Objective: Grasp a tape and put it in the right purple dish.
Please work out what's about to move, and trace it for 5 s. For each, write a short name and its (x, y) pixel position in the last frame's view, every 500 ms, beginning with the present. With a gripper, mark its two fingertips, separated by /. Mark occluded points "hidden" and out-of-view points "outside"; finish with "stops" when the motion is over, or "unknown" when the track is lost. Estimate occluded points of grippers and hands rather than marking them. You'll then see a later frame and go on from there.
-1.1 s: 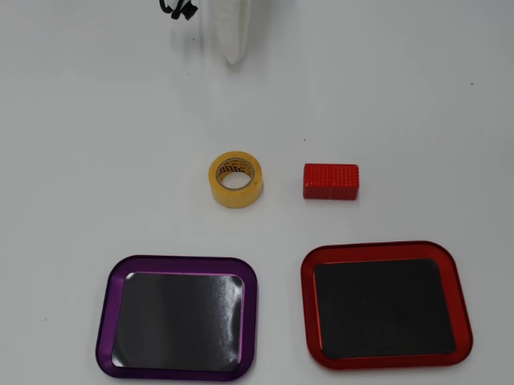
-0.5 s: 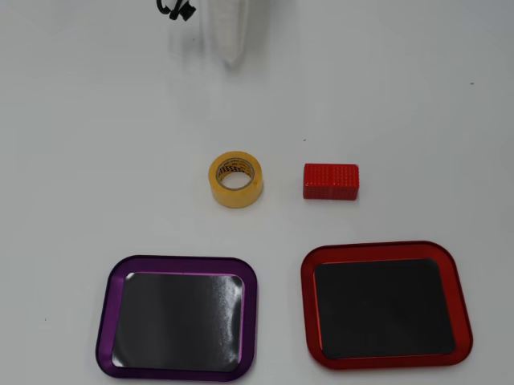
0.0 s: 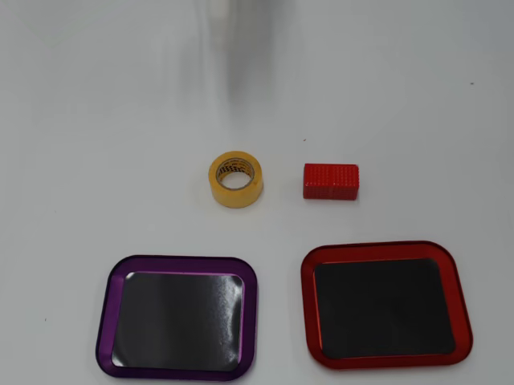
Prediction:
yellow tape roll: (235, 179) (235, 179) (235, 179) (238, 177) (249, 166) (244, 159) (235, 154) (230, 149) (230, 149) (229, 148) (213, 148)
white robot gripper: (218, 50)/(224, 45) (218, 144)/(222, 138) (226, 167)/(230, 151) (261, 174)/(259, 154) (266, 179)/(263, 155) (255, 174)/(253, 149) (238, 158)/(239, 138) (228, 141)/(231, 129) (232, 142)/(233, 131) (221, 150)/(225, 138) (210, 148)/(213, 141)

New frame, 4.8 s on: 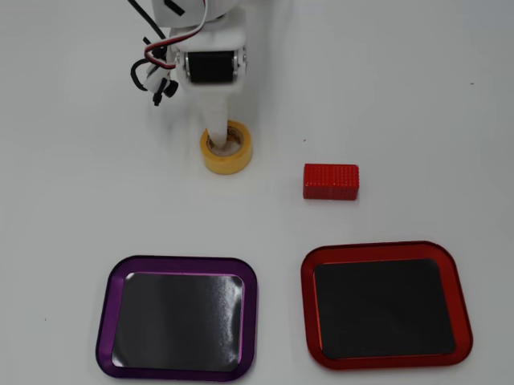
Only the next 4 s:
yellow tape roll: (226, 147) (194, 151) (180, 277) (179, 319) (178, 324) stops
white robot gripper: (219, 147)/(222, 140) (195, 149)/(199, 143) (182, 274)/(186, 265) (175, 278)/(183, 266) (141, 171)/(158, 150) (139, 68)/(158, 46) (183, 40)/(196, 21) (204, 54)/(214, 38) (216, 74)/(226, 62)

